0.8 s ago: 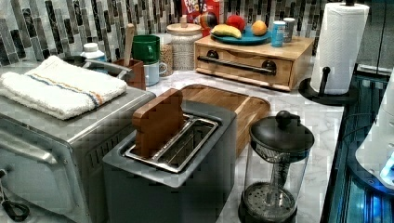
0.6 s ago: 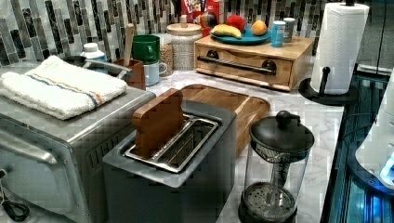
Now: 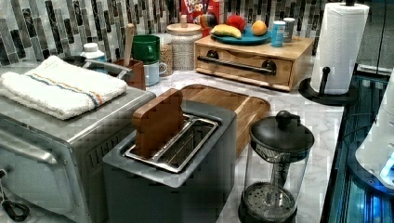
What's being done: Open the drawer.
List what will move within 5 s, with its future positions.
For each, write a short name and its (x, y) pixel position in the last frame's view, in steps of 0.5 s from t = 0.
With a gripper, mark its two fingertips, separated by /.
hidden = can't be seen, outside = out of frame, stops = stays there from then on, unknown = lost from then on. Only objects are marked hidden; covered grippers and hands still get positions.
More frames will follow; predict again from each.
black robot gripper: (174, 16)/(205, 14) (183, 29)/(211, 25) (200, 34)/(223, 28) (217, 40)/(235, 32) (222, 50)/(237, 41) (225, 60)/(237, 50) (231, 66)/(241, 56) (231, 71)/(241, 61) (228, 79)/(239, 67) (226, 82)/(238, 71) (222, 82)/(237, 71)

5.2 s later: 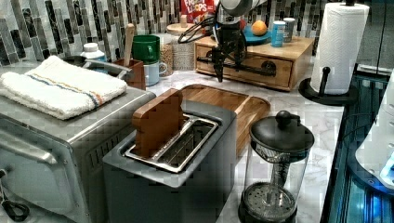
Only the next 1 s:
wooden drawer with black bar handle: (247, 62) (242, 66) (231, 74)
black robot gripper: (220, 82)/(237, 71) (209, 89)/(227, 77) (195, 102)/(212, 88)

